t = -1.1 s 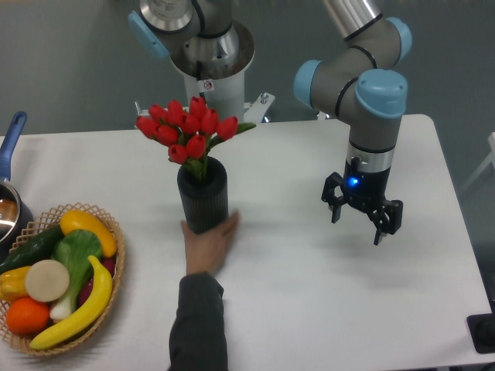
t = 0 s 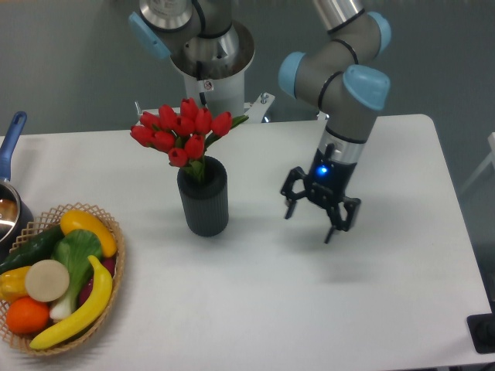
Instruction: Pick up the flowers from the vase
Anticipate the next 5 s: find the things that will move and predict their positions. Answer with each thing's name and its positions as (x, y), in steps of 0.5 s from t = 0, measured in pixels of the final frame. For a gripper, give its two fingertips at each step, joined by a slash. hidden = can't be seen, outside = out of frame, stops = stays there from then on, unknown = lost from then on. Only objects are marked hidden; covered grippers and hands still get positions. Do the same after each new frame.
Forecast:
red tulip bouquet: (185, 137) (185, 137) (185, 137) (180, 140) (177, 143) (175, 147) (173, 152) (172, 156) (192, 150) (212, 144) (232, 128)
dark ribbed vase: (203, 196) (203, 196) (203, 196) (203, 196) (203, 196) (203, 196) (201, 197) (200, 197) (213, 198) (227, 199) (234, 202)
gripper: (323, 239)/(287, 217) (286, 212)/(248, 189) (259, 187)/(221, 163) (249, 167)/(210, 146) (239, 166)/(202, 145) (214, 172)/(180, 148) (209, 179)/(176, 152) (189, 172)/(189, 172) (203, 169)/(203, 169) (222, 159)/(222, 159) (241, 145)/(241, 145)

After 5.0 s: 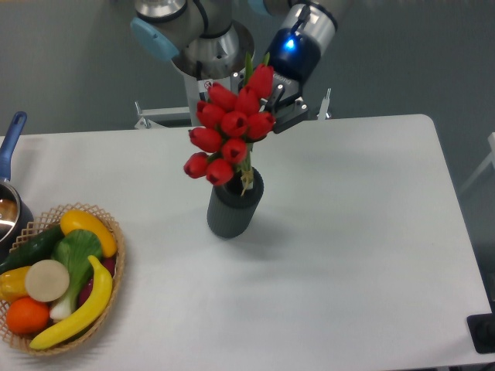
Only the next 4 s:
red tulip bouquet: (232, 128) (253, 113) (276, 99) (294, 91) (338, 102) (380, 153) (382, 209) (368, 244) (360, 261)
gripper: (241, 145)/(241, 145) (255, 136)/(255, 136) (279, 118)/(279, 118) (283, 115)/(283, 115) (334, 116)/(334, 116) (387, 157)/(387, 157) (374, 195)/(374, 195) (369, 223)/(369, 223) (367, 238)/(367, 238)

